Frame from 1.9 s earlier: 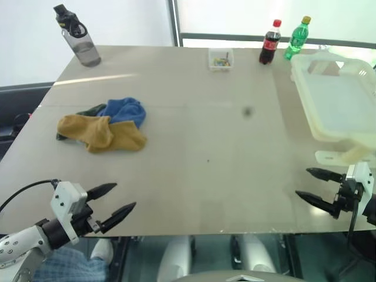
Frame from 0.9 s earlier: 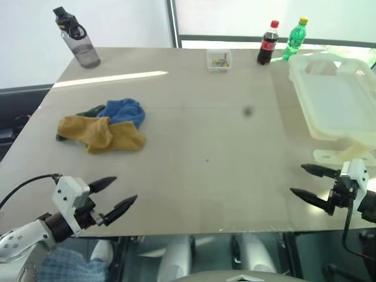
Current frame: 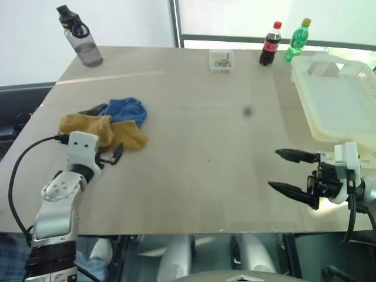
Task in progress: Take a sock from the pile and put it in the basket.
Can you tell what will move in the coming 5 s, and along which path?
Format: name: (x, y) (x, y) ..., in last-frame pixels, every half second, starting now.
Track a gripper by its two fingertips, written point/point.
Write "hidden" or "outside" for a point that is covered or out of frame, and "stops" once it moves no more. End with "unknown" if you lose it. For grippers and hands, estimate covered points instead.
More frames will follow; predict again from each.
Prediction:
mustard yellow sock: (88, 129) (88, 129) (88, 129) (119, 132) (166, 139) (214, 146) (227, 150) (227, 151) (228, 151) (232, 167) (230, 160)
mustard yellow sock: (117, 137) (117, 137) (117, 137) (122, 137) (124, 137) stops
left gripper: (96, 138)/(122, 143) (98, 135)/(125, 139) (106, 136)/(114, 137) (140, 141)/(143, 142) (184, 150)/(187, 151) (229, 160)/(231, 161) (234, 152)/(241, 155) (198, 148)/(204, 159) (181, 148)/(187, 162) (171, 154)/(177, 169) (170, 154)/(177, 169)
right gripper: (275, 151)/(268, 182) (277, 152)/(269, 182) (278, 154)/(270, 183) (279, 153)/(270, 182) (280, 153)/(270, 181) (281, 152)/(270, 181) (276, 150)/(265, 178) (256, 157)/(242, 174) (249, 163)/(244, 169) (250, 183)/(247, 187) (254, 160)/(252, 164)

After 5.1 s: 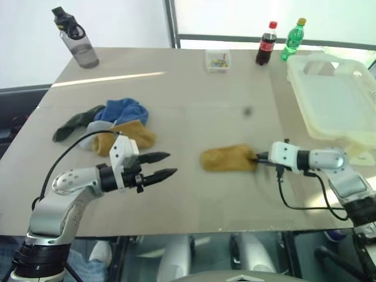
mustard yellow sock: (229, 159) (230, 159) (230, 159) (230, 159) (230, 159) (230, 159) (233, 159) (237, 159) (240, 159) stops
mustard yellow sock: (126, 137) (126, 137) (126, 137) (135, 135) (146, 133) (157, 130) (170, 125) (168, 119) (165, 113) (195, 119) (217, 123)
blue sock: (136, 118) (136, 118) (136, 118) (143, 117) (151, 115) (159, 114) (166, 112) (158, 111) (150, 110) (159, 111) (164, 111)
light grey sock: (109, 133) (109, 133) (109, 133) (110, 132) (112, 132) (113, 132) (111, 133) (107, 135) (102, 136) stops
left gripper: (170, 154)/(177, 169) (169, 152)/(177, 166) (157, 139)/(169, 148) (162, 135)/(172, 142) (171, 132)/(177, 136) (180, 129)/(183, 130) (189, 122)/(192, 123) (184, 113)/(187, 115) (179, 105)/(183, 106) (212, 114)/(215, 115) (237, 122)/(240, 123)
right gripper: (255, 156)/(253, 160) (260, 147)/(257, 167) (256, 136)/(250, 159) (257, 135)/(251, 157) (258, 135)/(251, 157) (258, 135)/(250, 156) (259, 135)/(251, 156) (259, 136)/(252, 156) (260, 137)/(252, 157) (260, 136)/(252, 155) (260, 135)/(251, 154)

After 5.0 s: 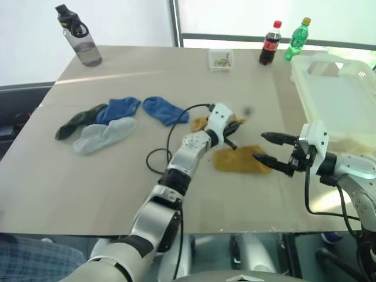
mustard yellow sock: (217, 123) (227, 127) (228, 128) (228, 128) (228, 128) (229, 128) (229, 128) (232, 130) (240, 137) (244, 147) (244, 147)
left gripper: (237, 122)/(240, 123) (243, 116)/(253, 121) (225, 105)/(241, 113) (212, 113)/(227, 120) (199, 121)/(213, 126) (195, 127)/(206, 131) (204, 131)/(206, 132) (211, 138)/(213, 139) (218, 145)/(220, 146) (220, 146)/(221, 148) (218, 140)/(219, 142)
right gripper: (260, 135)/(251, 154) (264, 130)/(253, 149) (266, 129)/(255, 145) (261, 130)/(253, 141) (257, 130)/(251, 137) (253, 131)/(250, 135) (252, 131)/(249, 134) (253, 129)/(250, 131) (261, 135)/(258, 137) (266, 145)/(264, 147) (267, 147)/(264, 149)

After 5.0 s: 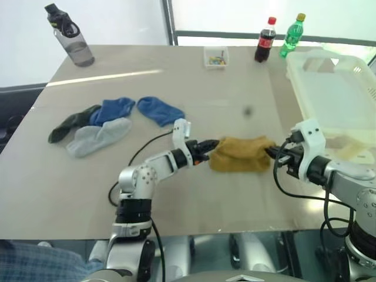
mustard yellow sock: (244, 147) (244, 147) (247, 147) (244, 147) (242, 148) (240, 153) (238, 157) stops
left gripper: (218, 140)/(219, 142) (218, 142)/(220, 144) (224, 143)/(226, 146) (223, 142)/(224, 144) (221, 144)/(223, 145) (218, 151)/(220, 153) (215, 156)/(217, 158) (216, 157)/(217, 159) (217, 161)/(219, 163) (215, 158)/(217, 160) (214, 159)/(216, 160)
right gripper: (267, 147)/(264, 149) (266, 147)/(263, 149) (265, 146)/(263, 148) (264, 146)/(262, 148) (264, 145)/(262, 147) (264, 146)/(262, 147) (263, 152)/(260, 153) (262, 153)/(260, 155) (265, 157)/(262, 159) (260, 147)/(251, 155) (250, 153)/(240, 161)

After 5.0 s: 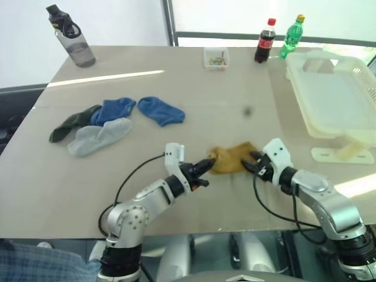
mustard yellow sock: (236, 160) (235, 159) (235, 159) (234, 153) (234, 155) (235, 158) (235, 160) (236, 160) (237, 160) (241, 158) (247, 155)
mustard yellow sock: (236, 157) (234, 157) (233, 157) (233, 150) (234, 153) (234, 155) (234, 157) (235, 157) (237, 157) (241, 155) (246, 151)
left gripper: (214, 159)/(216, 160) (207, 156)/(209, 157) (197, 158)/(214, 160) (192, 154)/(210, 156) (202, 150)/(214, 152) (212, 146)/(219, 148) (219, 145)/(222, 146) (217, 155)/(220, 157) (228, 154)/(230, 156) (236, 149)/(238, 151) (242, 143)/(245, 145)
right gripper: (250, 153)/(240, 161) (248, 153)/(239, 161) (248, 153)/(238, 161) (246, 148)/(237, 154) (245, 149)/(236, 155) (244, 150)/(234, 155) (243, 150)/(234, 156) (244, 151)/(236, 157) (245, 151)/(237, 157) (249, 148)/(240, 154) (255, 144)/(245, 150)

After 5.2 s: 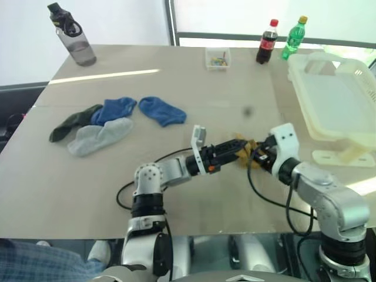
mustard yellow sock: (249, 154) (252, 154) (252, 155) (251, 156) (251, 156) (250, 156) (247, 157) (245, 158) (244, 158) (247, 158) (258, 156)
mustard yellow sock: (248, 150) (251, 151) (252, 152) (252, 152) (252, 153) (251, 153) (248, 154) (246, 155) (246, 156) (248, 155) (259, 153)
left gripper: (245, 140)/(247, 142) (249, 141)/(252, 143) (251, 142)/(253, 144) (252, 142)/(254, 144) (253, 142)/(254, 144) (245, 142)/(249, 147) (226, 142)/(234, 155) (212, 139)/(224, 159) (210, 131)/(222, 154) (197, 133)/(208, 158) (179, 122)/(192, 148)
right gripper: (257, 143)/(247, 149) (267, 145)/(261, 148) (266, 152)/(262, 155) (271, 149)/(261, 152) (277, 141)/(258, 144) (263, 148)/(246, 152) (259, 149)/(244, 155) (255, 152)/(242, 159) (251, 157)/(244, 161) (252, 159)/(248, 161) (261, 156)/(258, 158)

